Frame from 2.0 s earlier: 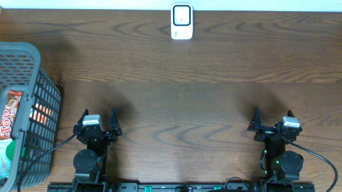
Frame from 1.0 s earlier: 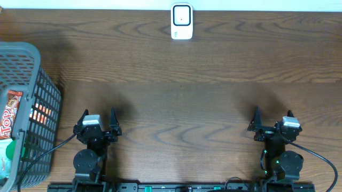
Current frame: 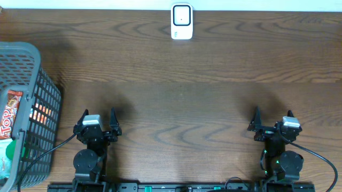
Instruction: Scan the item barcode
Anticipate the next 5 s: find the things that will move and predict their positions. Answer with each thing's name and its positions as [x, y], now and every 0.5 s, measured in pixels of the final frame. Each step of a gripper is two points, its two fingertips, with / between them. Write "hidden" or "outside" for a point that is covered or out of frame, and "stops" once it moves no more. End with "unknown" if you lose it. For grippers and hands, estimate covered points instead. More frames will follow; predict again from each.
robot's left gripper: [88, 111]/[112, 109] [88, 111]/[112, 109] [88, 111]/[112, 109] [103, 109]/[126, 112] [72, 94]/[104, 97] [13, 102]/[47, 78] outside outside/[1, 120] [16, 160]/[22, 133] [19, 160]/[25, 133] [17, 170]/[19, 143]

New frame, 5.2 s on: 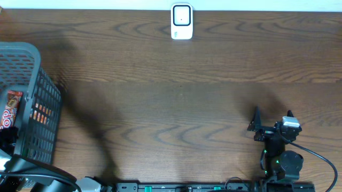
robot's left gripper: [17, 171]/[17, 143] [19, 168]/[19, 141] [15, 169]/[13, 140] [20, 168]/[19, 140] [33, 166]/[34, 147] [33, 164]/[34, 147] outside [42, 76]/[50, 61] [134, 71]/[150, 62] [170, 92]/[186, 90] [172, 103]/[187, 98]

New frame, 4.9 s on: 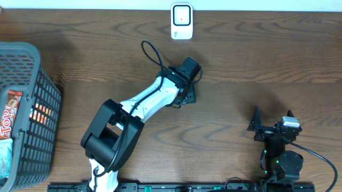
robot's left gripper: [174, 100]/[190, 97] [172, 113]/[184, 100] [170, 114]/[184, 97] [138, 80]/[163, 65] outside/[3, 87] outside/[4, 93] [22, 123]/[35, 100] [35, 129]/[49, 108] [43, 125]/[51, 113] [7, 117]/[16, 103] outside

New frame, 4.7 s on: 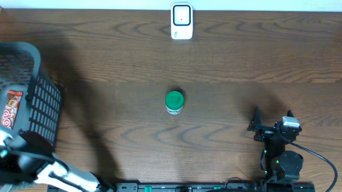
robot's left gripper: outside [32, 72]/[45, 55] [115, 70]/[130, 60] [136, 98]/[143, 87] [147, 112]/[151, 95] [134, 77]/[141, 52] [3, 82]/[18, 52] outside outside outside outside/[21, 93]

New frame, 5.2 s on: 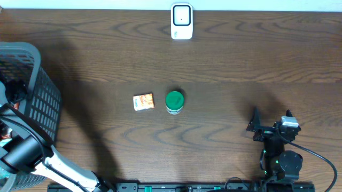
red Top chocolate bar: [10, 115] [10, 115] [12, 113] hidden [22, 53] [131, 67] [167, 69] [167, 78] [159, 75] [155, 73] [153, 73]
robot's left gripper: outside/[24, 97] [6, 114]/[30, 101] [18, 107]/[19, 107] outside [31, 57]/[32, 56] [148, 66]/[149, 66] [173, 68]/[174, 68] [173, 77]/[174, 77] [152, 73]/[152, 72] [143, 79]/[151, 77] [97, 50]/[119, 47]

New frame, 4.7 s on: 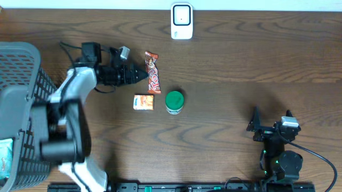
light teal wipes pack: [3, 159] hidden hidden hidden hidden [3, 159] [3, 159] hidden hidden hidden [0, 150]
robot's left gripper: [136, 77]/[147, 74] [28, 59]/[57, 44] outside outside outside outside outside [0, 161]/[8, 142] outside/[8, 145] [9, 160]/[9, 159] outside

